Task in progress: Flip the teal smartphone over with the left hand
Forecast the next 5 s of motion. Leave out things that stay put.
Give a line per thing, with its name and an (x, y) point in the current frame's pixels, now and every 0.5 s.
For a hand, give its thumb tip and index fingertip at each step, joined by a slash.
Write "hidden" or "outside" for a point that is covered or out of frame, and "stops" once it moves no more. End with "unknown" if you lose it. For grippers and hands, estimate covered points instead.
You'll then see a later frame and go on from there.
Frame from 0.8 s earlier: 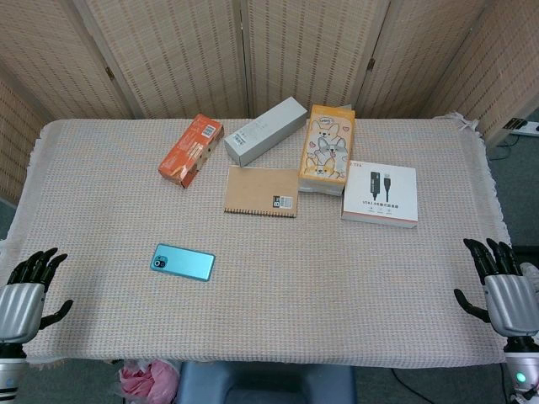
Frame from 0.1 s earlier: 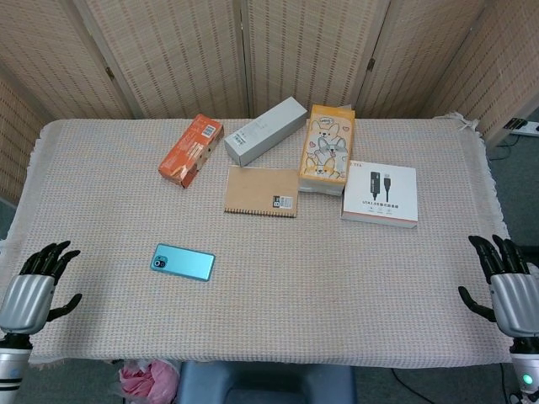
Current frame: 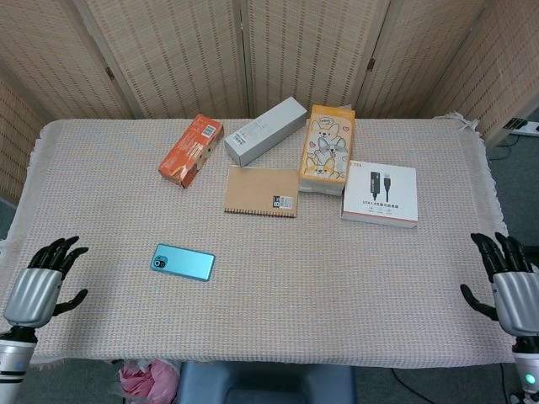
teal smartphone: (183, 263) (183, 263) (183, 263) (183, 263) (183, 263) (183, 263) (182, 263) (186, 261) (199, 254) (214, 254) (221, 252)
left robot hand: (86, 291)/(88, 249) (134, 277)/(149, 241) (174, 282)/(194, 249) (184, 276)/(202, 244) (190, 281)/(207, 250) (193, 280)/(209, 251) (195, 280)/(209, 251) (199, 278)/(212, 249) (212, 270)/(223, 239) (228, 270)/(236, 236) (229, 261)/(231, 236)
right robot hand: (462, 285)/(472, 235) (461, 284)/(468, 232) (461, 282)/(469, 231) (462, 281)/(471, 230) (467, 282)/(476, 231) (469, 283)/(479, 232) (471, 283)/(482, 233) (473, 284)/(485, 233) (475, 284)/(488, 233) stops

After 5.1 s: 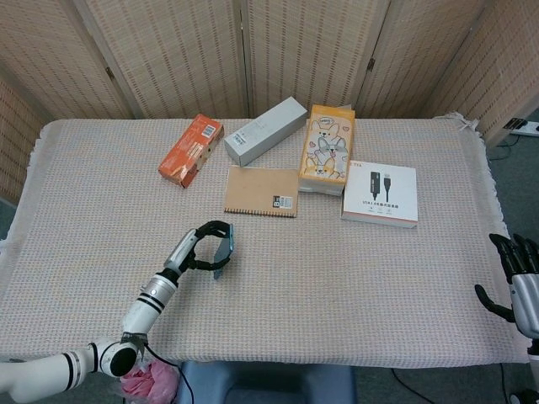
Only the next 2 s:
teal smartphone: (222, 251) (205, 247) (191, 247) (186, 248) (186, 248)
left robot hand: (228, 259)/(229, 236) (198, 257)/(202, 232) (168, 249)/(167, 218) (140, 244)/(138, 210) (97, 263)/(93, 229)
right robot hand: (477, 286)/(490, 235) (477, 285)/(490, 234) (476, 285)/(489, 234) (474, 285)/(485, 233) (463, 285)/(469, 234)

